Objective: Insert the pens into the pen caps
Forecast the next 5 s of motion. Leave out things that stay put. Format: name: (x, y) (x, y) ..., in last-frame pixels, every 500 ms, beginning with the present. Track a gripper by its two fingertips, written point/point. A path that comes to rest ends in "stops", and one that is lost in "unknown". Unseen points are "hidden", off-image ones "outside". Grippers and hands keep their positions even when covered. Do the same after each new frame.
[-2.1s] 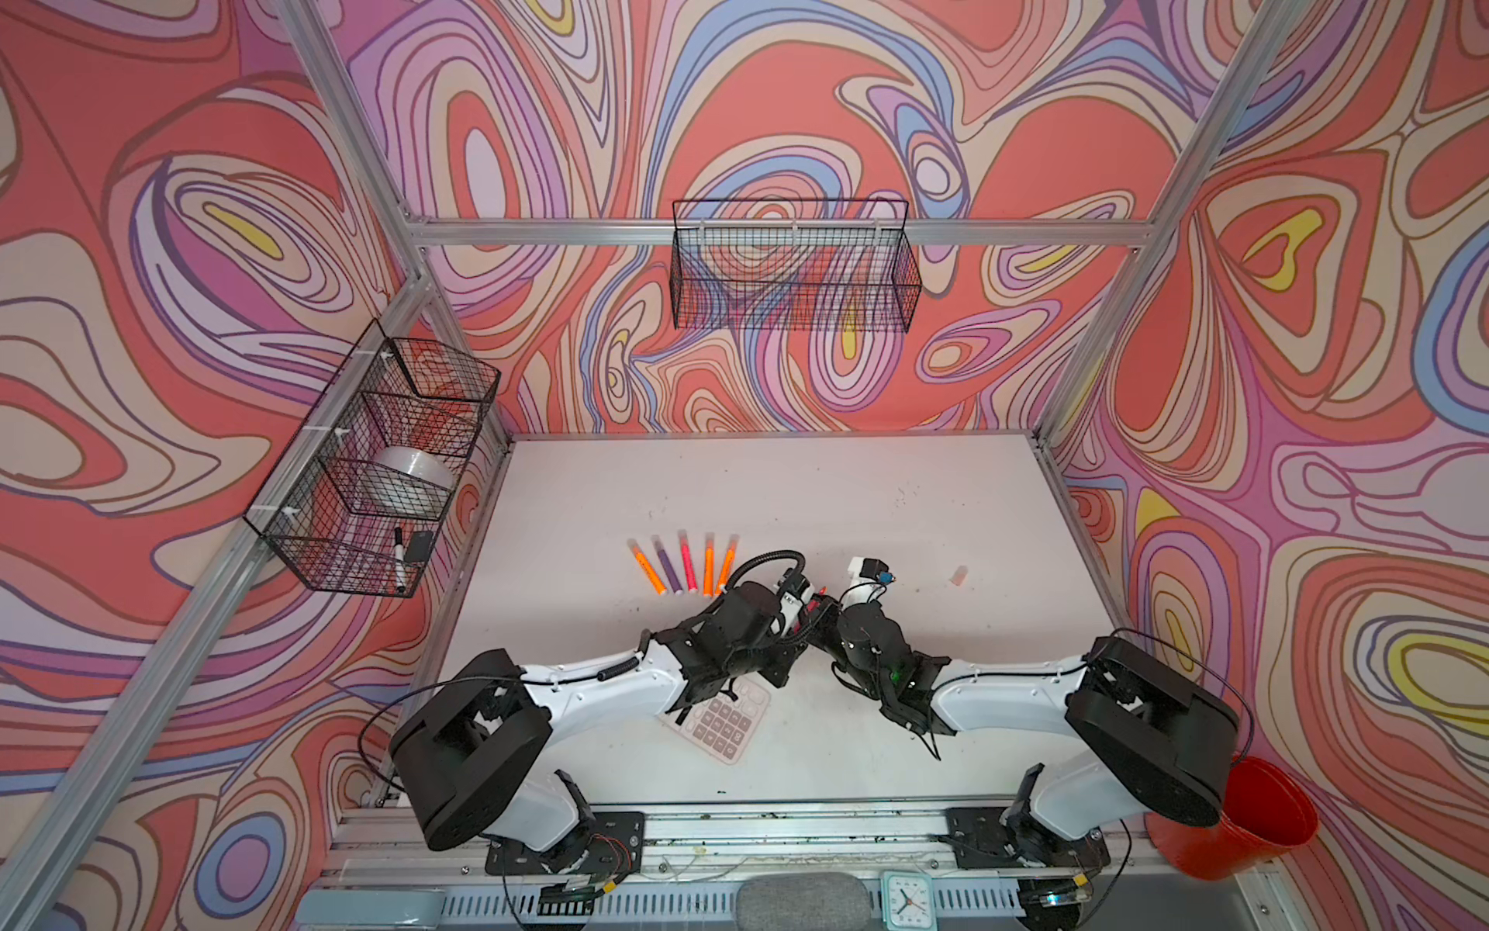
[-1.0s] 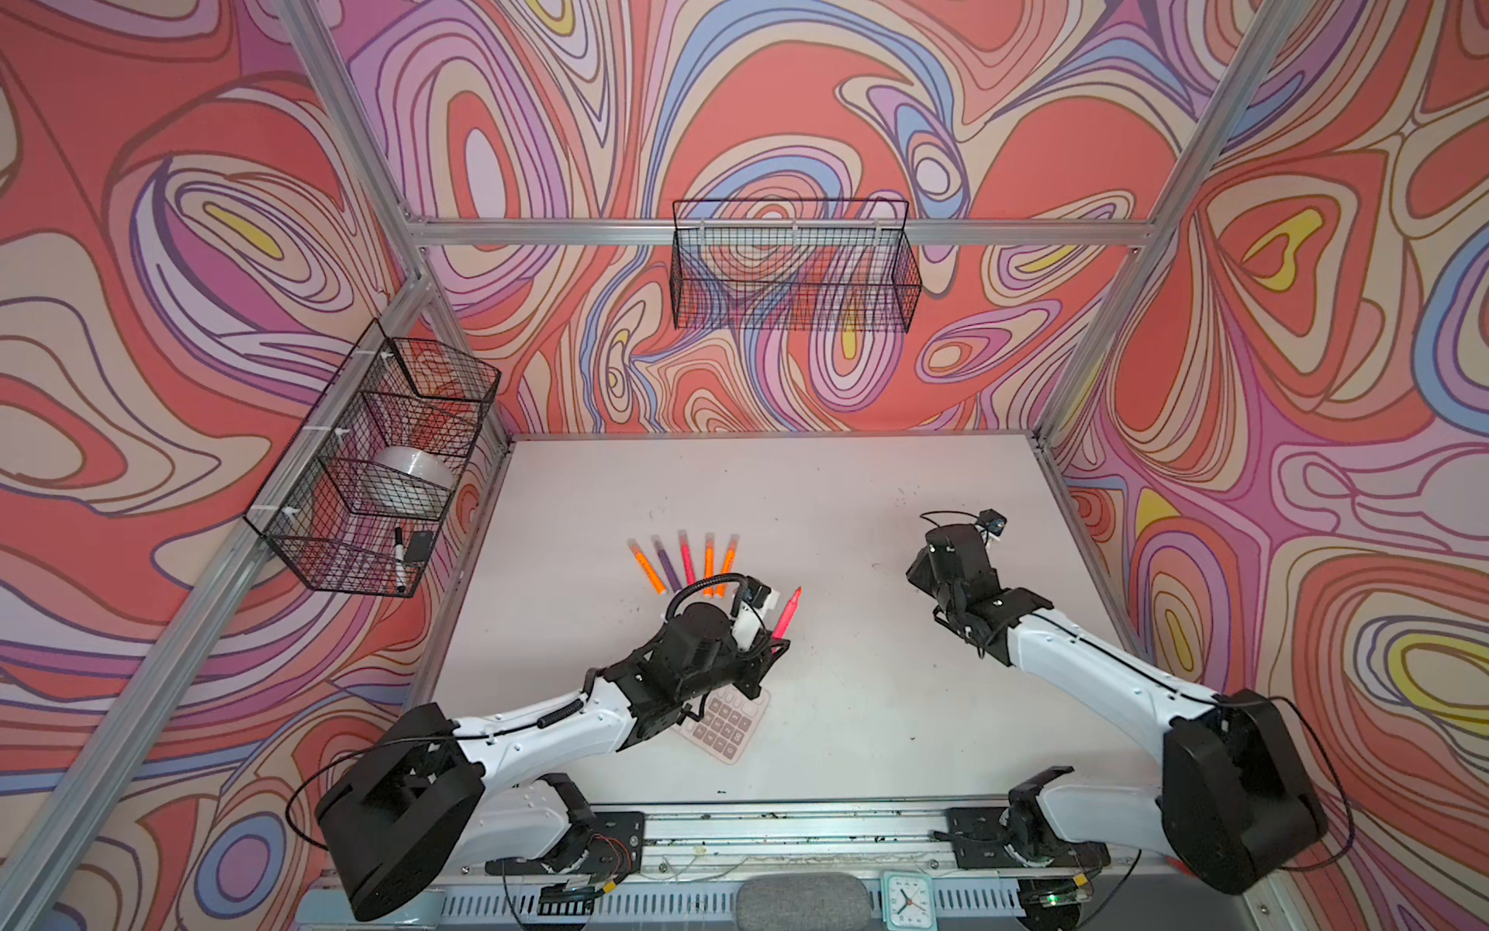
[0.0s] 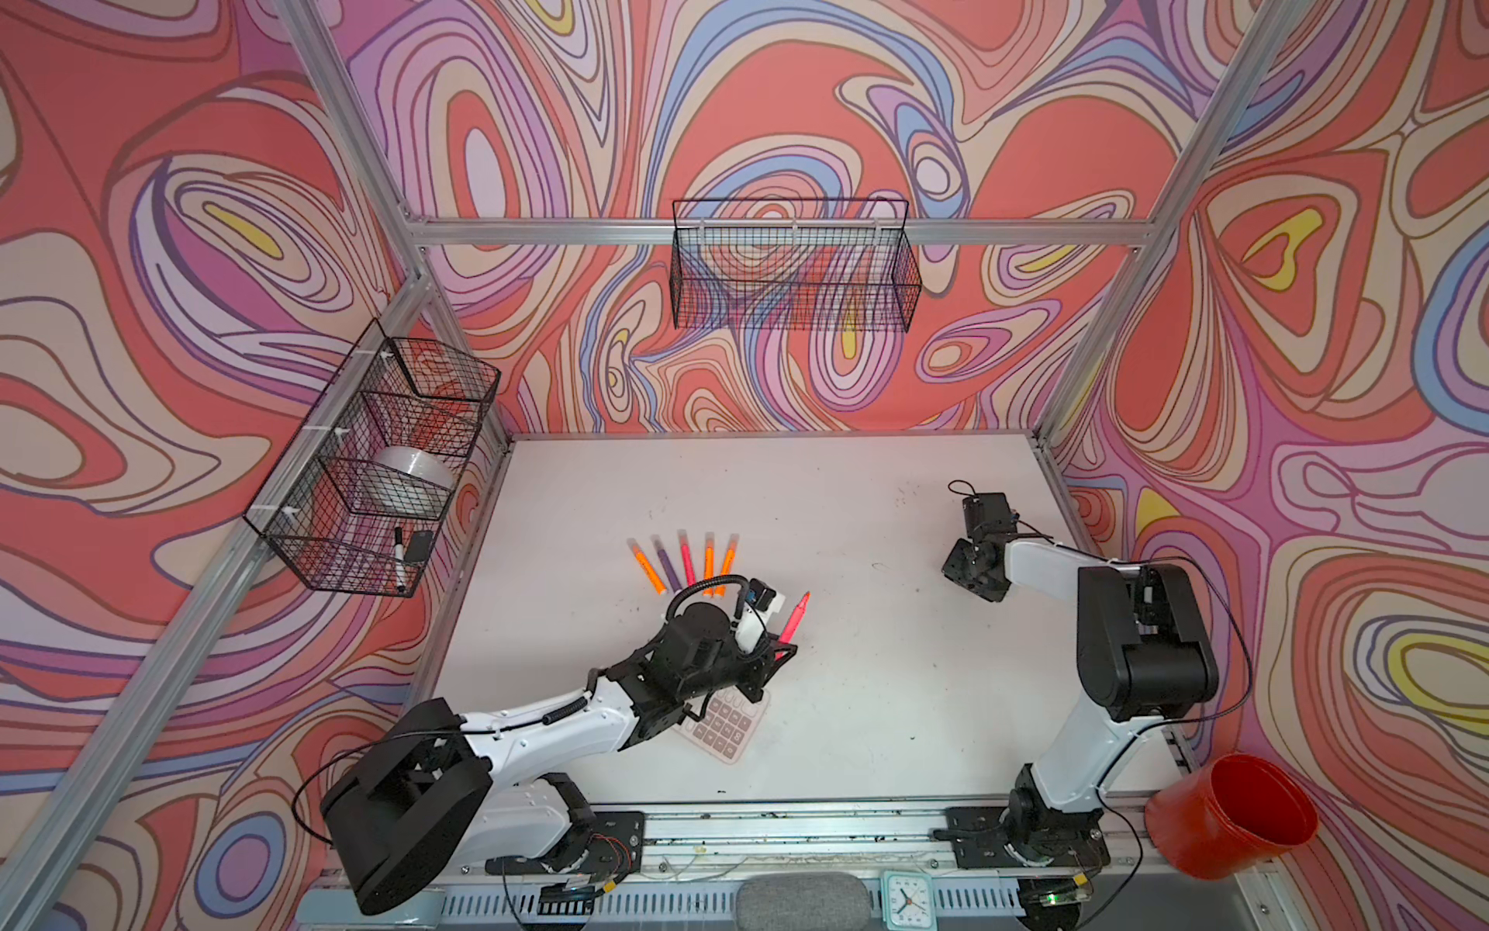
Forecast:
pink highlighter pen: (793, 619) (793, 619) (793, 619) (806, 625) (819, 632) (829, 633) (833, 632) (833, 630) stops
translucent pink pen cap: hidden hidden hidden hidden (882, 575) (863, 580) (851, 582) stops
robot's left gripper: (789, 645)/(794, 650) (789, 645)/(794, 650) (790, 646)/(795, 650) (793, 649)/(798, 654) (810, 656)/(815, 660) (827, 658)/(832, 662) (831, 656)/(836, 660) (831, 655)/(836, 659) (831, 654)/(837, 658) (829, 650)/(835, 654) (828, 642)/(833, 645)
robot's right gripper: (958, 572)/(977, 583) (956, 567)/(968, 575) (957, 569)/(962, 571) (945, 576)/(949, 579) (890, 573)/(893, 575) (870, 570)/(873, 572) (856, 570)/(859, 572) (853, 571)/(856, 573) stops

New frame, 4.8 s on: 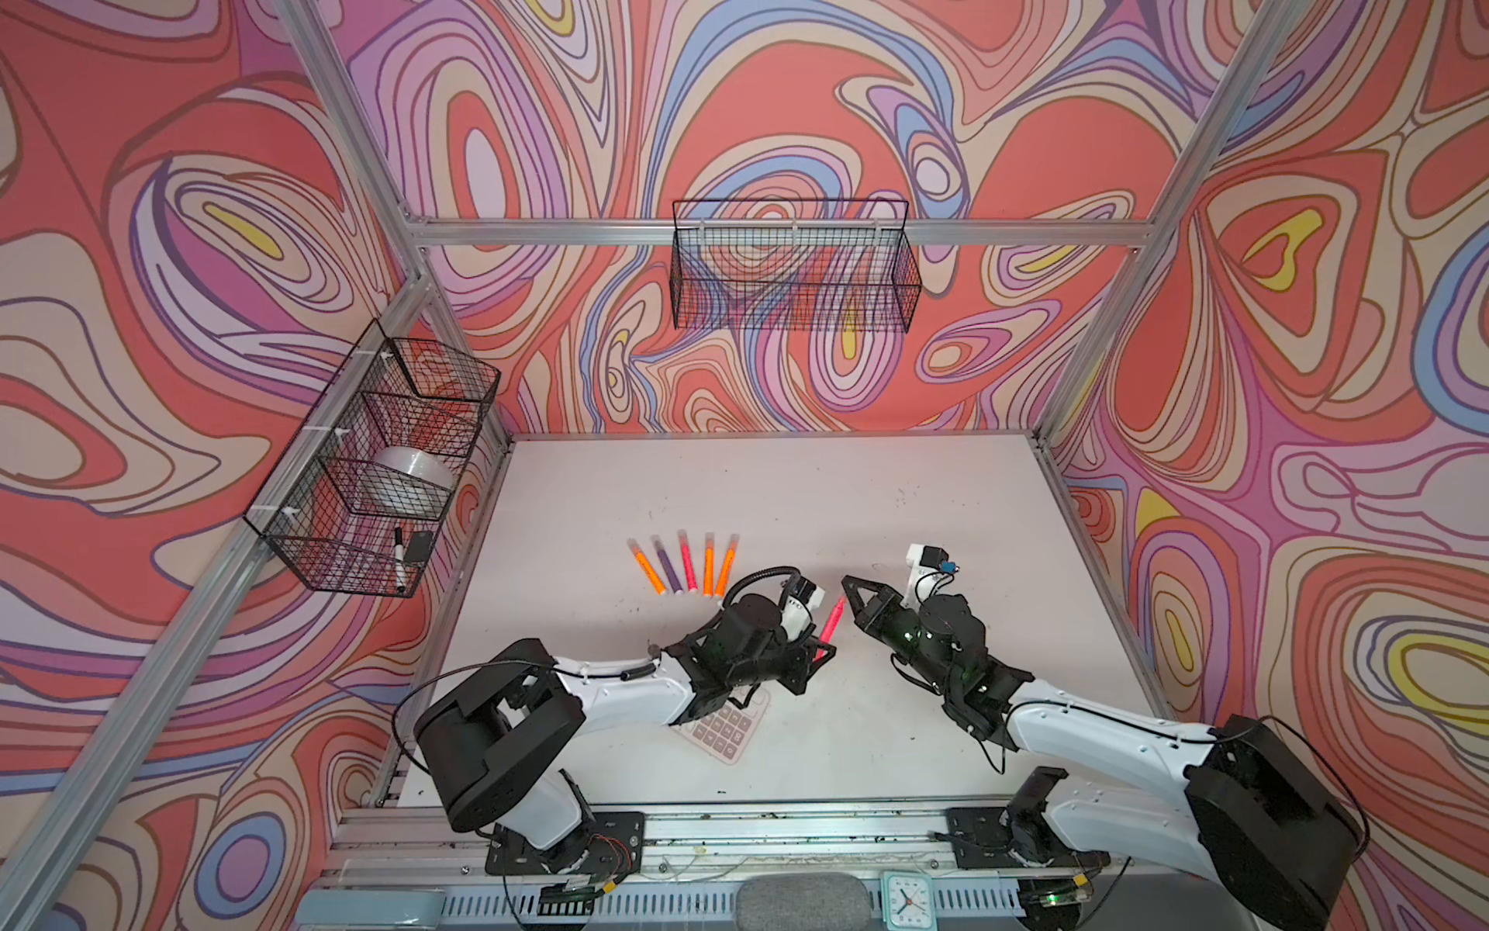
pink highlighter pen: (831, 624) (826, 612) (819, 612) (816, 619) (813, 627) (810, 635) (807, 633) (810, 619) (804, 615) (793, 626) (784, 631)
translucent pink pen cap: (842, 589) (838, 580) (833, 580) (831, 588) (829, 598) (826, 610) (824, 607) (826, 596) (820, 594) (808, 605) (797, 610)
robot's left gripper: (828, 648)/(833, 651) (828, 632)/(833, 636) (824, 635)/(828, 638) (818, 617)/(823, 622) (808, 651)/(812, 657) (809, 650)/(813, 656) (807, 647)/(812, 653) (806, 628)/(812, 635) (799, 615)/(804, 622) (786, 638)/(791, 645) (777, 641)/(782, 648)
robot's right gripper: (845, 580)/(848, 581) (841, 567)/(843, 568) (834, 570)/(836, 569) (838, 596)/(850, 590) (835, 592)/(850, 587) (821, 585)/(832, 581) (814, 580)/(816, 580) (819, 569)/(821, 568) (814, 560)/(817, 559) (804, 592)/(806, 591) (796, 593)/(799, 593)

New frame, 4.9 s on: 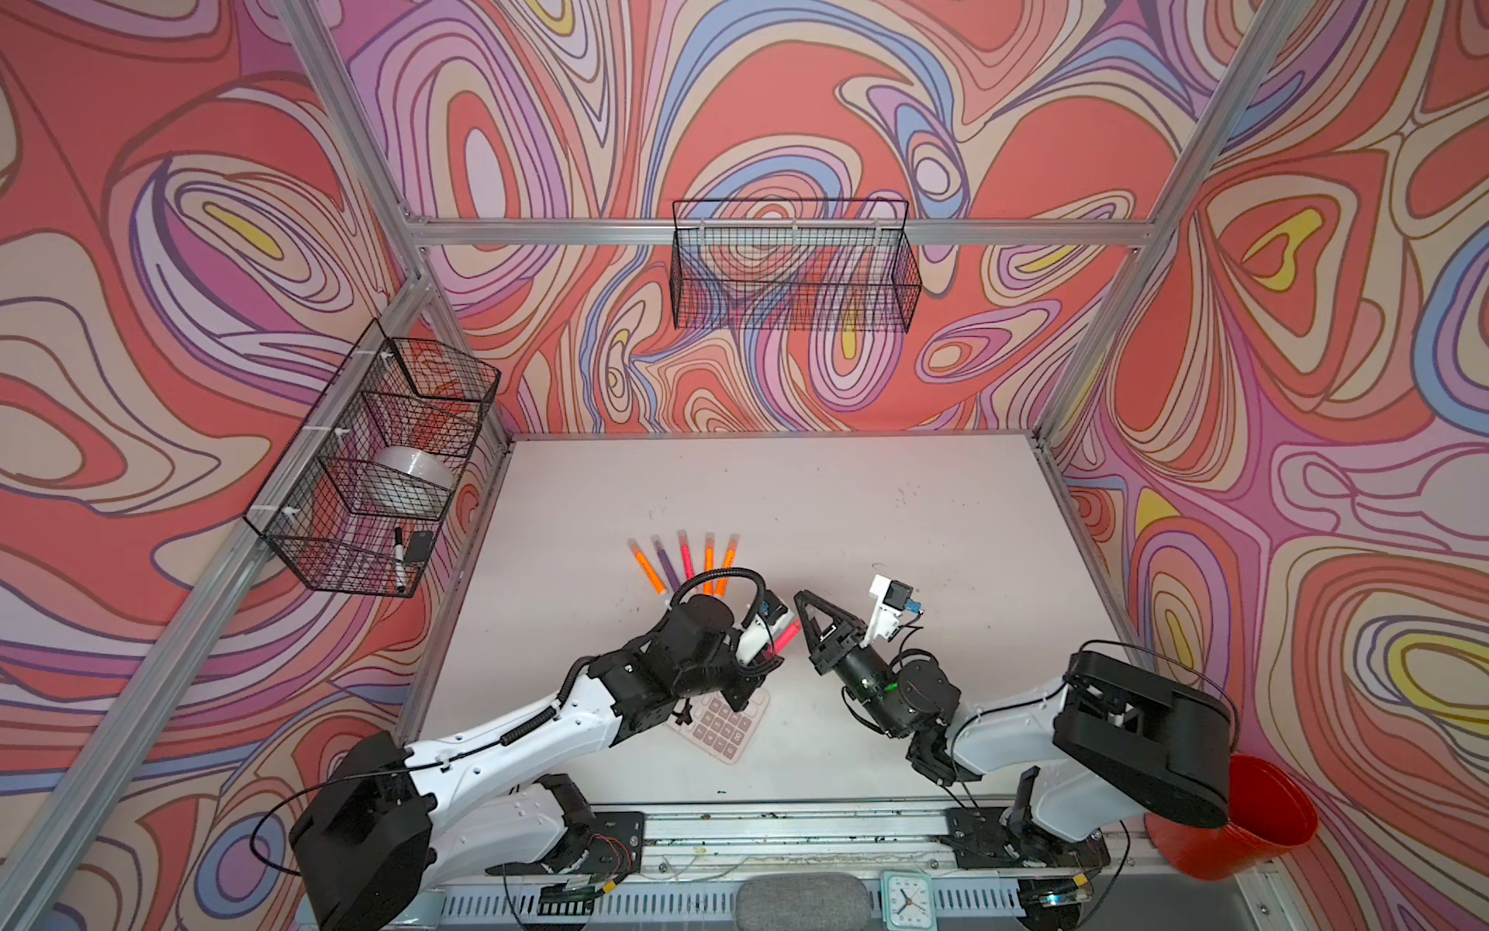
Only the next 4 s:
pink highlighter pen: (784, 638) (784, 604) (784, 577) hidden hidden hidden (761, 575) stops
translucent pink pen cap: (798, 617) (795, 581) (793, 552) hidden hidden hidden (775, 549) stops
robot's left gripper: (774, 647)/(779, 653) (781, 639)/(786, 645) (782, 601)/(788, 605) (777, 600)/(783, 602) (751, 583)/(762, 588) (731, 553)/(768, 569) (548, 591)/(596, 582) (556, 580)/(602, 572) (557, 566)/(612, 558)
robot's right gripper: (795, 600)/(798, 600) (795, 586)/(798, 586) (819, 600)/(863, 612) (869, 600)/(914, 621) (880, 605)/(929, 629) (887, 542)/(946, 562) (969, 528)/(1026, 544) (960, 539)/(1014, 550) (951, 535)/(1004, 544)

